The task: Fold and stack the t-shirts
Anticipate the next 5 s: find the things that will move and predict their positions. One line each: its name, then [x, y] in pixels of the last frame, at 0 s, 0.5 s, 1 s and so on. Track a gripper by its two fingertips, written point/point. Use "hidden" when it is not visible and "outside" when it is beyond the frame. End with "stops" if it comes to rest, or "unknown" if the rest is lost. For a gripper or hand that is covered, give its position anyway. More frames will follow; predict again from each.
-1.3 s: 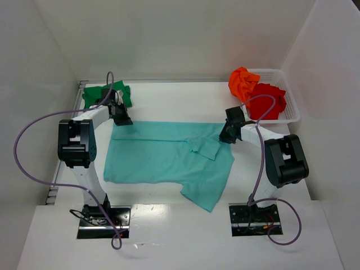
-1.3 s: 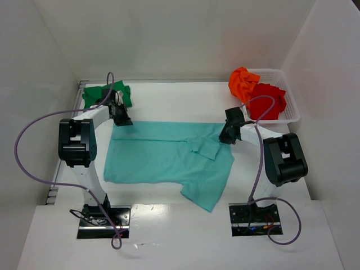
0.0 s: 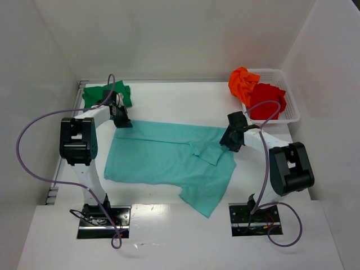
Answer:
teal t-shirt: [172, 159] [172, 159] [173, 157] [174, 152] [174, 150] [173, 146] [172, 144] stops
robot's left gripper: [132, 126]/[132, 126] [131, 126]/[131, 126] [128, 124]/[128, 124] [125, 123]/[125, 123] [124, 123]/[124, 123] [124, 120]/[124, 120] [125, 113]/[125, 113] [118, 109]/[128, 106] [108, 107]/[126, 102] [108, 132]/[124, 125] [109, 135]/[124, 127]
robot's right gripper: [222, 145]/[229, 149] [223, 133]/[223, 133] [222, 137]/[222, 137] [220, 128]/[220, 128] [219, 125]/[219, 125] [218, 123]/[218, 123] [217, 120]/[217, 120] [215, 109]/[221, 111] [218, 107]/[235, 114] [209, 139]/[225, 147] [206, 163]/[222, 173]

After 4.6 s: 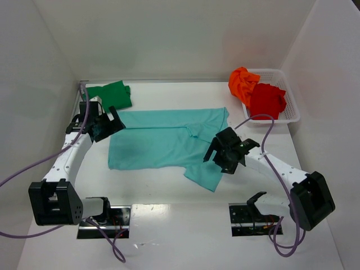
teal t-shirt: [171, 142] [171, 142] [171, 142] [170, 141] [170, 141] [170, 141] [170, 141] [170, 140] [170, 139] [170, 133] [170, 130]
robot's left gripper: [108, 135]/[124, 127] [107, 133]/[122, 125] [108, 135]/[123, 126] [111, 152]/[122, 138] [105, 167]/[113, 152] [105, 171]/[112, 160] [108, 172]/[113, 164] [111, 168]/[111, 168] [111, 161]/[111, 161] [109, 146]/[109, 146] [110, 133]/[110, 133]
robot's right gripper: [205, 161]/[221, 171] [209, 175]/[225, 183] [214, 180]/[218, 182] [213, 174]/[213, 174] [211, 164]/[211, 164] [210, 163]/[210, 163] [210, 163]/[210, 163] [211, 161]/[211, 161] [214, 157]/[214, 157] [221, 148]/[221, 148] [222, 133]/[222, 133]

